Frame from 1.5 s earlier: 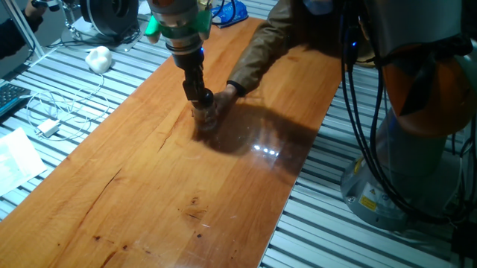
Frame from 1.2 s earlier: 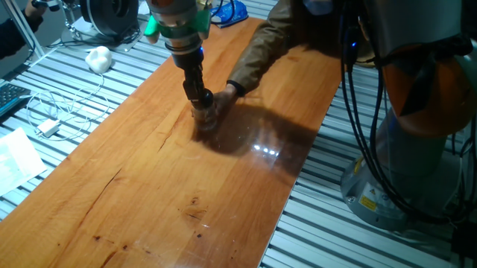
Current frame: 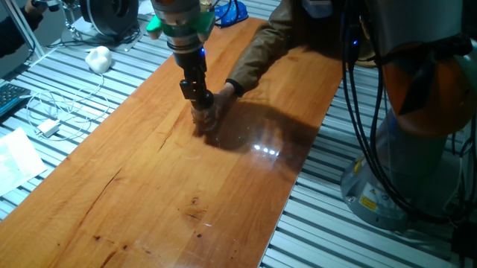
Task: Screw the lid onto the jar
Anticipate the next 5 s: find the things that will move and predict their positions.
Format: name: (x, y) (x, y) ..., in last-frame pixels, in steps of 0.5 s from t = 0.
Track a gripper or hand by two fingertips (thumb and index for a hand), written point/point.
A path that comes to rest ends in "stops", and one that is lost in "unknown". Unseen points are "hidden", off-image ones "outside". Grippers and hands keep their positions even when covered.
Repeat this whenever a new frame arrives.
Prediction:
human hand: (209, 121)/(192, 112) (209, 121)/(192, 112) (208, 121)/(192, 112) (208, 121)/(192, 112) (213, 121)/(193, 112) (216, 120)/(194, 112) (218, 119)/(195, 112) stops
gripper: (196, 104)/(202, 90) (196, 104)/(202, 91) (197, 103)/(200, 90) (196, 103)/(200, 90) (195, 104)/(203, 93) (195, 105)/(206, 95) (194, 105)/(208, 96) (193, 105)/(209, 98) (191, 104)/(209, 97) (186, 102)/(212, 92) (178, 92)/(203, 80)

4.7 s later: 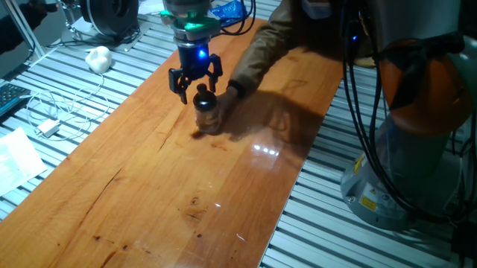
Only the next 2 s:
black lid with knob: (204, 98) (204, 97) (203, 95) (202, 89) (202, 86)
clear glass jar: (208, 118) (207, 117) (208, 114) (210, 108) (212, 104)
human hand: (219, 118)/(197, 112) (219, 117)/(196, 111) (218, 114)/(197, 109) (218, 108)/(199, 105) (218, 104)/(200, 103)
gripper: (185, 101)/(212, 91) (175, 89)/(198, 77) (172, 82)/(184, 75) (176, 79)/(179, 76) (179, 82)/(179, 82)

